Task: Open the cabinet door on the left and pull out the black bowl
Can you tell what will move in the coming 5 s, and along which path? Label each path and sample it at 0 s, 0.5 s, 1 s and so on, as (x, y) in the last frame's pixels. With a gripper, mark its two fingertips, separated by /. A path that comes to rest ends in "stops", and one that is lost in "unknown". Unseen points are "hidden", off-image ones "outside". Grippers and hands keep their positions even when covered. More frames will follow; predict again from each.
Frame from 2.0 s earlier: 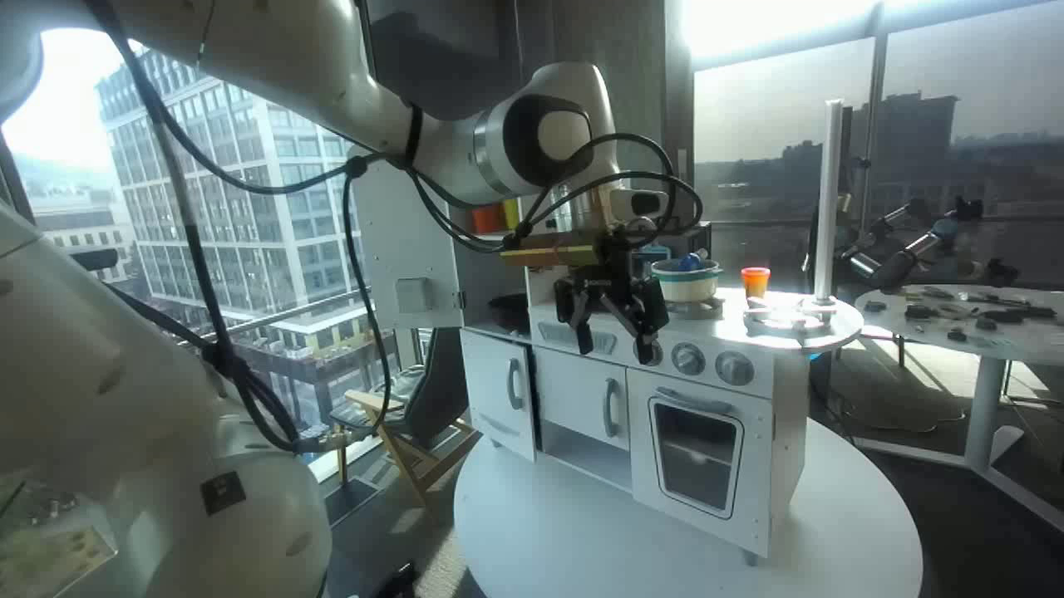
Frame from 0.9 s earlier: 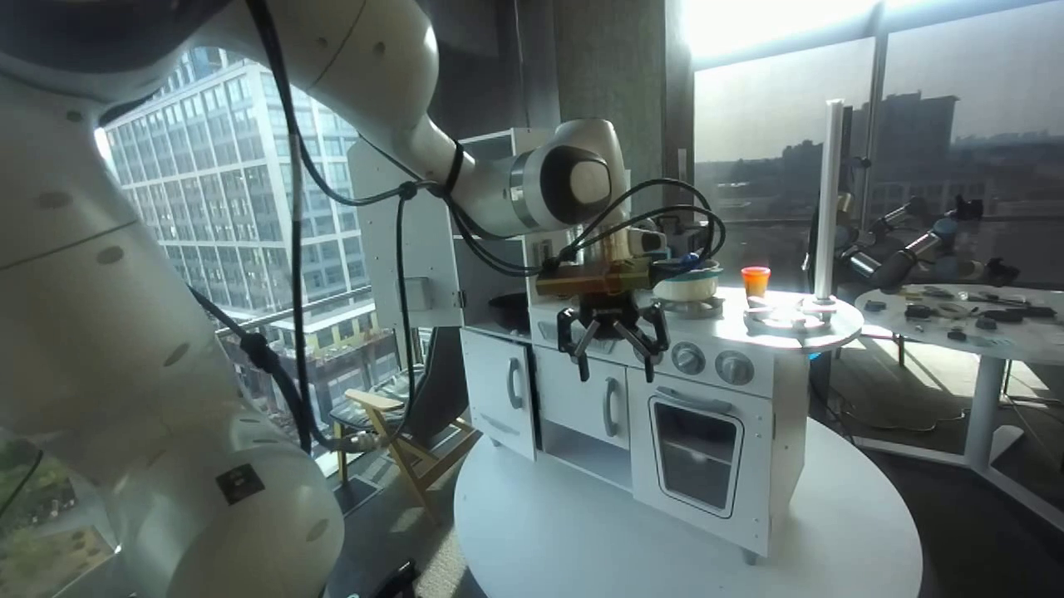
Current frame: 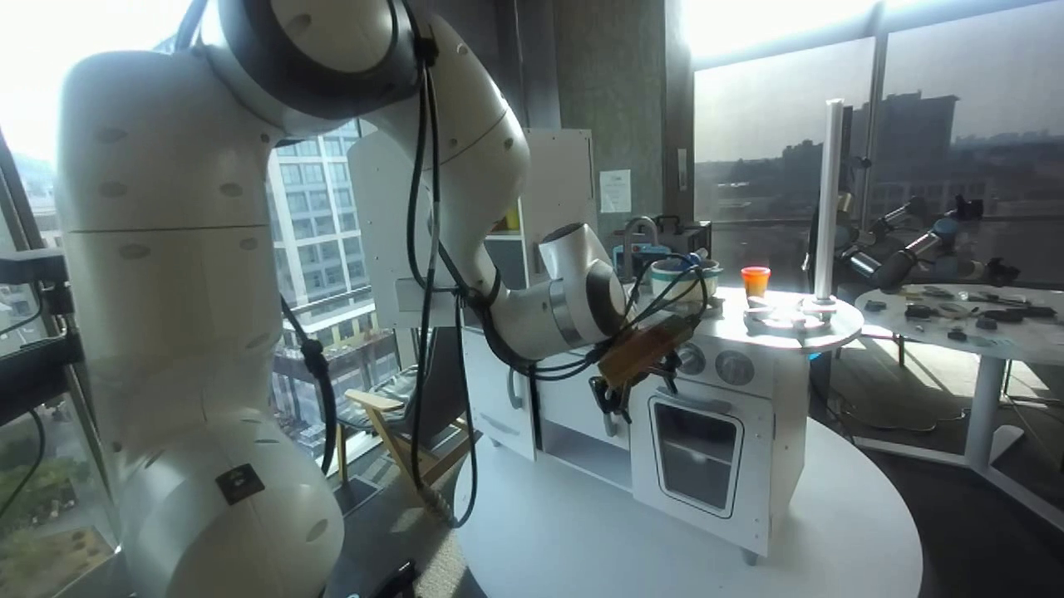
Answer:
white cabinet door with window: (698, 453) (698, 453) (698, 453) (698, 453) (697, 456) (696, 460) (694, 464) (698, 474) (704, 487) (710, 499) (707, 499)
gripper: (670, 392)/(629, 420) (677, 396)/(642, 430) (688, 388)/(656, 425) (681, 390)/(653, 428) (670, 388)/(643, 425) (671, 393)/(645, 431) (673, 409)/(647, 447) (689, 430)/(651, 467) (734, 436)/(681, 471) (724, 379)/(673, 415) (653, 410)/(608, 439)

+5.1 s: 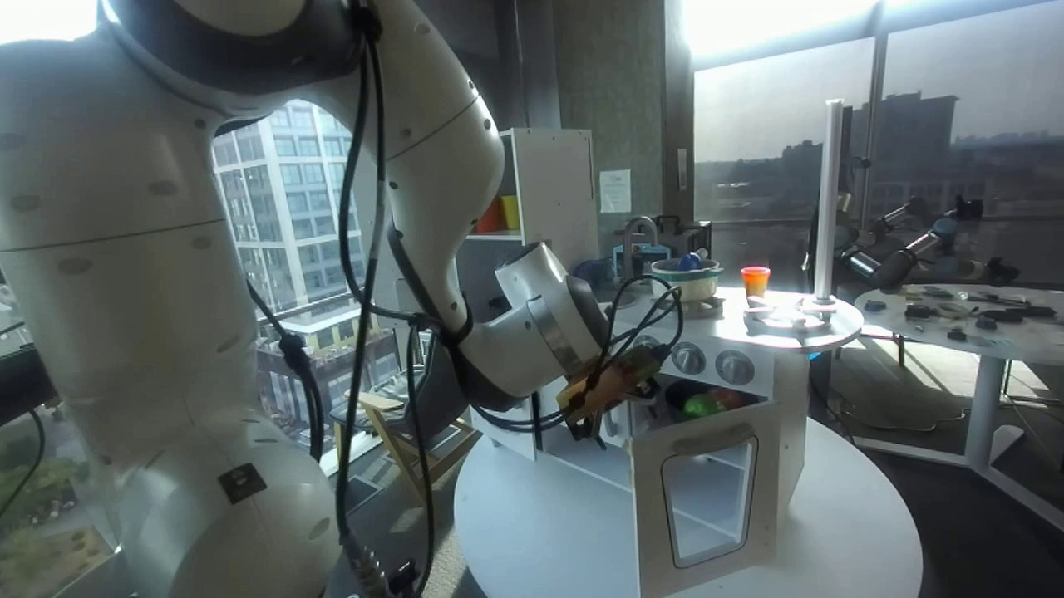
white cabinet door with window: (707, 498) (703, 495) (738, 501) (776, 508) (808, 513) (805, 515) (799, 515) (786, 516) (773, 515) (757, 513) (741, 510)
gripper: (650, 415)/(605, 445) (669, 444)/(619, 462) (712, 471)/(653, 477) (681, 491)/(624, 488) (659, 501)/(605, 496) (615, 514)/(570, 491) (639, 519)/(602, 478) (654, 480)/(630, 432) (673, 443)/(662, 394) (679, 440)/(674, 392) (682, 461)/(678, 413)

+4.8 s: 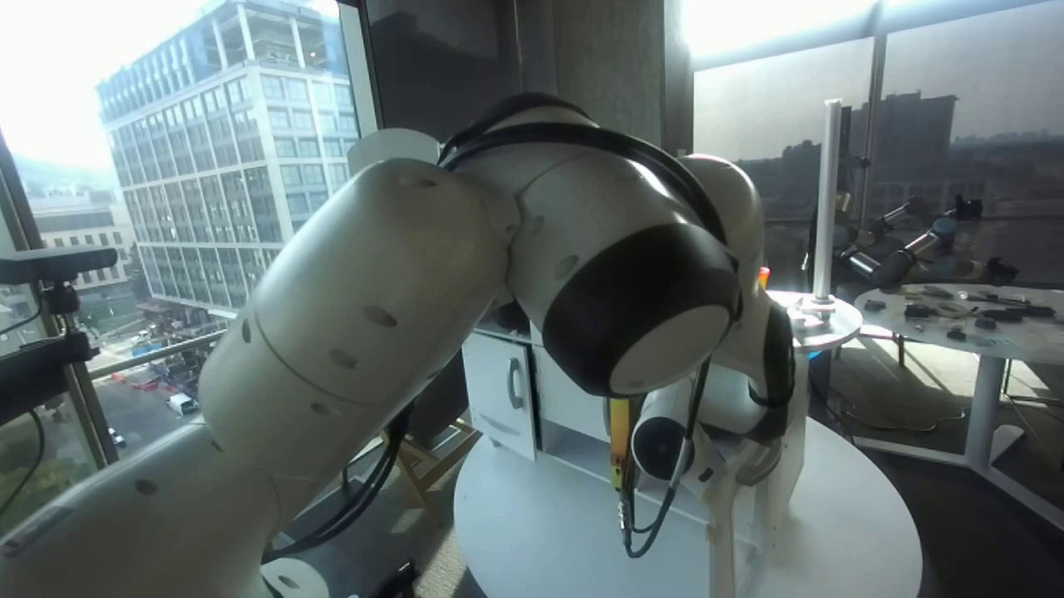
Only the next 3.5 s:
white cabinet door with window: (745, 512) (739, 509) (800, 515) (822, 511) (799, 515) (771, 515) (743, 509) (728, 507)
gripper: (683, 461)/(680, 413) (684, 462)/(677, 415) (670, 473)/(657, 424) (641, 460)/(623, 413) (638, 476)/(617, 429) (625, 475)/(592, 438) (628, 446)/(585, 426) unknown

